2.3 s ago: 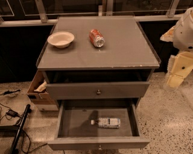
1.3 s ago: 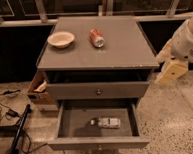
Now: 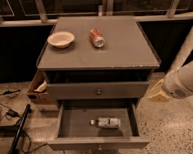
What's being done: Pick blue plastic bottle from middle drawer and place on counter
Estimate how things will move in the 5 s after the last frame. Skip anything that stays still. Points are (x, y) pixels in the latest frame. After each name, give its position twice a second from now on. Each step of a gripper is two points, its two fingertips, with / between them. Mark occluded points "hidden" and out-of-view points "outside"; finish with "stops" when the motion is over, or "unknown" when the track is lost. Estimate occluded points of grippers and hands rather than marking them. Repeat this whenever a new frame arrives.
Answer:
yellow-fingered robot gripper: (148, 94)/(148, 98) (141, 106)/(141, 109) (132, 114)/(132, 117) (125, 118)/(125, 121) (124, 119)/(124, 122) (118, 119)/(118, 121) (111, 119)/(112, 122) (113, 120)/(113, 123) (112, 121)/(113, 124) (112, 121)/(112, 125) (112, 115)/(110, 130)

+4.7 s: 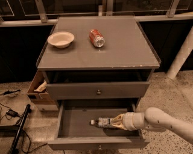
blue-labelled plastic bottle: (106, 123) (106, 123) (106, 123) (106, 123) (106, 123) (106, 123) (106, 123) (110, 116) (113, 109) (117, 96) (122, 84)
yellow-fingered robot gripper: (111, 121)/(112, 125) (111, 115)/(110, 130) (110, 115)/(109, 131) (107, 115)/(106, 130) (104, 116)/(103, 128) (104, 116)/(104, 128) (105, 116)/(104, 128) (108, 109)/(108, 121) (112, 102)/(111, 114) (115, 88)/(115, 102) (118, 75)/(119, 89)

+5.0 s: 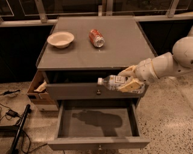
blue-labelled plastic bottle: (122, 84) (121, 80) (119, 70) (116, 58) (111, 53) (107, 50) (106, 52) stops
yellow-fingered robot gripper: (118, 75)/(119, 89) (117, 70)/(118, 85) (115, 61)/(116, 75) (112, 49)/(113, 63) (108, 44)/(108, 57) (104, 43)/(104, 55) (102, 45)/(103, 56) (101, 46)/(101, 57) (101, 46)/(101, 57) (102, 43)/(102, 59) (107, 36)/(106, 64)

